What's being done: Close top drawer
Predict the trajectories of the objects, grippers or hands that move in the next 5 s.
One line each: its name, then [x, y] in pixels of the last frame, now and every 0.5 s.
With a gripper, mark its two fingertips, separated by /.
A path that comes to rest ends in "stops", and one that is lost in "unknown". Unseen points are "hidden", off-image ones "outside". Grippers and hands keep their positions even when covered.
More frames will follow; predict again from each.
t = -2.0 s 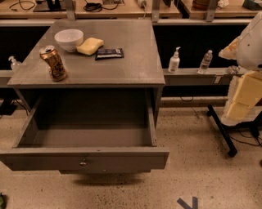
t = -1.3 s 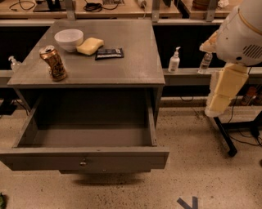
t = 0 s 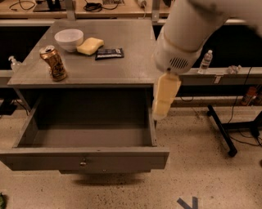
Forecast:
gray drawer with metal knob: [87, 131] [87, 131] [87, 131] [87, 131] [87, 131] [87, 131] [87, 131] [87, 130] [88, 126] [89, 121] [90, 117]
robot gripper with yellow fingers: [154, 56]/[158, 118] [149, 94]/[147, 149] [143, 113]/[138, 164] [138, 120]/[132, 169] [136, 120]/[132, 170] [134, 120]/[131, 170] [131, 116]/[129, 166] [130, 111]/[129, 160] [129, 108]/[129, 151] [128, 107]/[127, 143] [126, 101]/[126, 137]

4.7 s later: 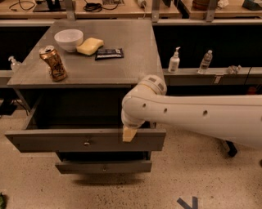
gray drawer with metal knob: [89, 120] [90, 115] [91, 112] [91, 110] [92, 109] [92, 108] [92, 107] [92, 107] stops
robot gripper with yellow fingers: [127, 104]/[126, 141] [126, 99]/[125, 134] [125, 93]/[124, 128] [125, 89]/[124, 122] [125, 88]/[125, 120] [126, 89]/[125, 119] [132, 93]/[128, 121] [140, 99]/[130, 129] [134, 111]/[128, 131] [127, 120]/[125, 125] [124, 119]/[123, 124]

